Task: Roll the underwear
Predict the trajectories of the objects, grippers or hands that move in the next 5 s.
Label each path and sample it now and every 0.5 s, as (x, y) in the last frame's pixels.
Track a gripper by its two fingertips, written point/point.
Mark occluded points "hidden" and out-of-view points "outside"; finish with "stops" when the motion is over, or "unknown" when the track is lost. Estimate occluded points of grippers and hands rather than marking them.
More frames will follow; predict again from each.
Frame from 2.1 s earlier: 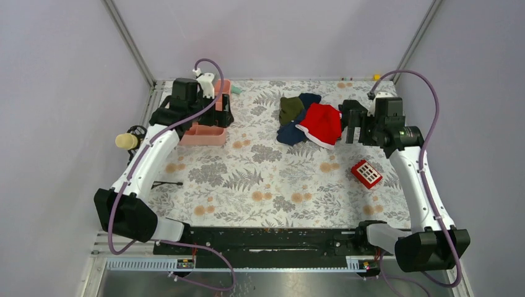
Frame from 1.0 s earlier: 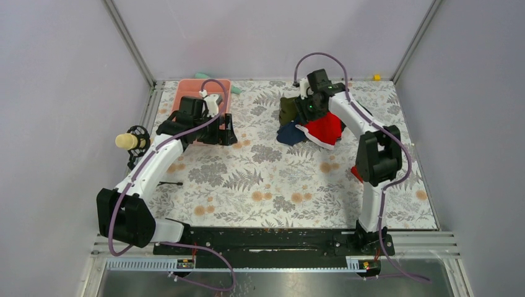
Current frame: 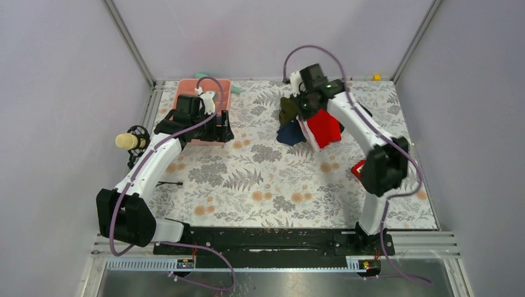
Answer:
red underwear with white trim: (321, 128) (287, 149) (298, 193) (299, 194) (299, 194) (299, 194) (299, 194) (294, 186) (285, 169) (284, 161) (288, 162)
robot's left gripper: (214, 135)/(233, 136) (212, 121)/(232, 123) (225, 141)/(241, 143) (217, 145)/(234, 146) (203, 149)/(222, 147) (203, 152)/(222, 150) (203, 152)/(222, 150) (204, 151)/(223, 149) (217, 136)/(232, 135) (258, 148)/(266, 160) (276, 184)/(274, 193)
robot's right gripper: (300, 118)/(300, 118) (318, 119)/(318, 119) (331, 152)/(345, 154) (285, 157)/(283, 150) (277, 179)/(269, 172) (272, 186)/(266, 181) (276, 191)/(271, 188) (263, 176)/(263, 176) (279, 130)/(279, 130) (319, 131)/(319, 131) (317, 137)/(317, 137)

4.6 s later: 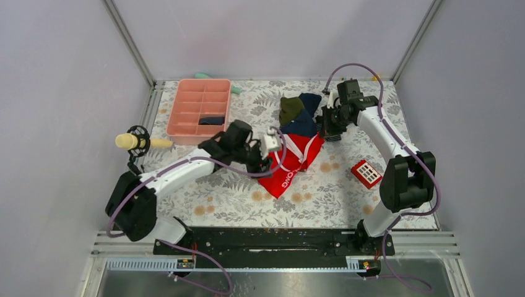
red underwear with white trim: (288, 162) (288, 161) (289, 161) (290, 161) (290, 165) (287, 176) (289, 181) (294, 178) (294, 178) (294, 178) (289, 177)
robot's left gripper: (270, 164)/(272, 174) (276, 187)/(273, 195) (276, 194)/(274, 198) (277, 196)/(276, 199) (270, 167)/(270, 168) (255, 146)/(255, 146) (258, 156)/(260, 158) (244, 144)/(255, 143) (251, 157)/(258, 156) (259, 164)/(260, 164) (248, 159)/(248, 159)
robot's right gripper: (320, 136)/(320, 136) (317, 138)/(317, 138) (316, 138)/(316, 138) (315, 140)/(315, 140) (318, 134)/(318, 134) (328, 143)/(328, 143) (327, 147)/(328, 147) (323, 128)/(334, 132) (326, 152)/(334, 154) (324, 147)/(332, 150) (321, 142)/(328, 144)

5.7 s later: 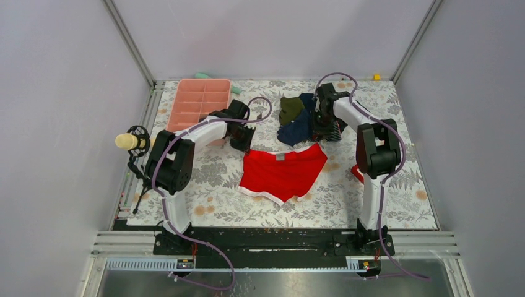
red underwear with white trim: (281, 174) (277, 175) (268, 177) (265, 182) (267, 194) (268, 189) (268, 180) (269, 171) (271, 168) (274, 173) (277, 177)
robot's left gripper: (248, 153)/(249, 153) (240, 167)/(240, 167) (234, 162)/(234, 162) (239, 165)/(239, 166) (234, 176)/(234, 176) (235, 176)/(236, 176) (236, 176)/(236, 176) (232, 165)/(232, 165) (233, 138)/(233, 138) (233, 146)/(233, 147) (238, 155)/(238, 155)
robot's right gripper: (313, 140)/(318, 140) (315, 158)/(320, 158) (302, 158)/(310, 159) (303, 168)/(305, 168) (303, 169)/(311, 169) (305, 168)/(310, 168) (308, 164)/(309, 164) (306, 155)/(306, 155) (317, 134)/(317, 134) (336, 148)/(336, 148) (323, 150)/(323, 150)

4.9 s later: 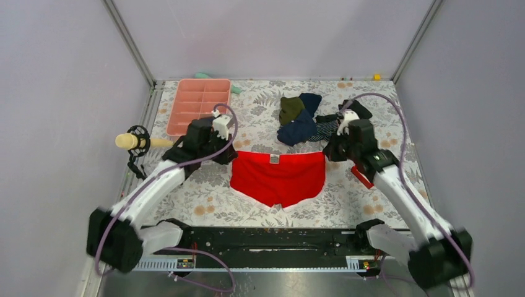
robot's left gripper: (237, 155)/(237, 155) (237, 143)/(238, 143) (233, 153)/(234, 153) (230, 153)/(231, 153) (229, 163)/(229, 163) (227, 168)/(227, 168) (233, 164)/(233, 164) stops
robot's right gripper: (324, 150)/(324, 150) (319, 130)/(327, 131) (314, 157)/(315, 158) (308, 171)/(308, 171) (320, 168)/(320, 168) (312, 165)/(312, 165) (312, 170)/(312, 170) (319, 156)/(319, 156) (319, 163)/(329, 163) (321, 176)/(327, 176) (321, 170)/(324, 171)

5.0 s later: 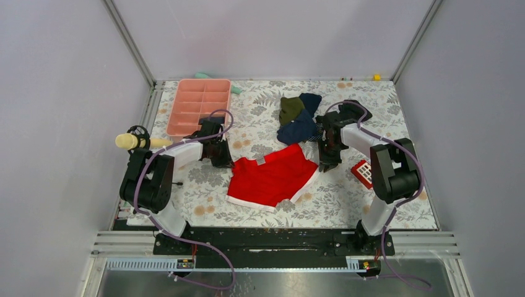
red underwear with white trim: (272, 177) (273, 177) (274, 177) (276, 176) (286, 172) (281, 176) (271, 182) (268, 181) (265, 177) stops
pink divided tray: (199, 111) (200, 111) (200, 112) (200, 112) (200, 112) (200, 117) (199, 123) (198, 121) (197, 111) stops
rolled dark navy garment: (212, 121) (212, 121) (212, 121) (212, 121) (212, 121) (210, 129) (206, 138) (204, 138) (204, 124) stops
robot's left gripper: (234, 166)/(234, 166) (235, 166)/(235, 166) (242, 168)/(242, 168) (241, 168)/(241, 168) (249, 164)/(249, 164) (248, 164)/(248, 164) (226, 184)/(226, 184) (226, 184)/(226, 184) (229, 158)/(230, 158) (224, 169)/(224, 168) (219, 180)/(219, 180)
robot's right gripper: (321, 170)/(324, 170) (326, 167)/(326, 167) (320, 161)/(331, 164) (318, 170)/(318, 170) (333, 147)/(333, 147) (327, 144)/(336, 145) (249, 201)/(251, 195) (230, 221)/(229, 218) (234, 220)/(234, 212) (226, 212)/(225, 202) (218, 212)/(217, 206)

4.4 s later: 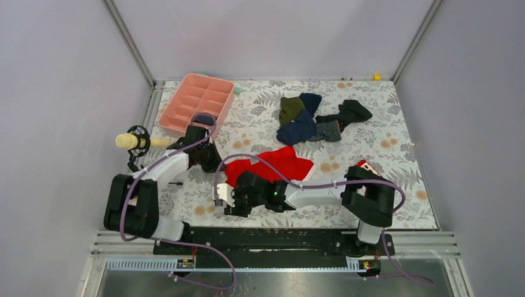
red underwear with white trim: (264, 176) (263, 177) (262, 178) (262, 178) (262, 177) (256, 178) (257, 179) (264, 176) (271, 171) stops
robot's left gripper: (226, 169)/(226, 168) (219, 180)/(219, 180) (218, 180)/(218, 180) (217, 180)/(218, 180) (217, 180)/(217, 179) (215, 163)/(215, 162) (225, 155)/(226, 155) (257, 141)/(258, 141) (267, 139)/(267, 139) (272, 142)/(273, 142) (271, 145)/(271, 145)
robot's right gripper: (229, 213)/(228, 203) (217, 211)/(217, 205) (227, 217)/(227, 213) (229, 220)/(228, 211) (223, 214)/(223, 213) (215, 211)/(215, 211) (224, 196)/(224, 196) (255, 185)/(255, 185) (275, 179)/(275, 179) (285, 179)/(285, 179) (291, 181)/(291, 181)

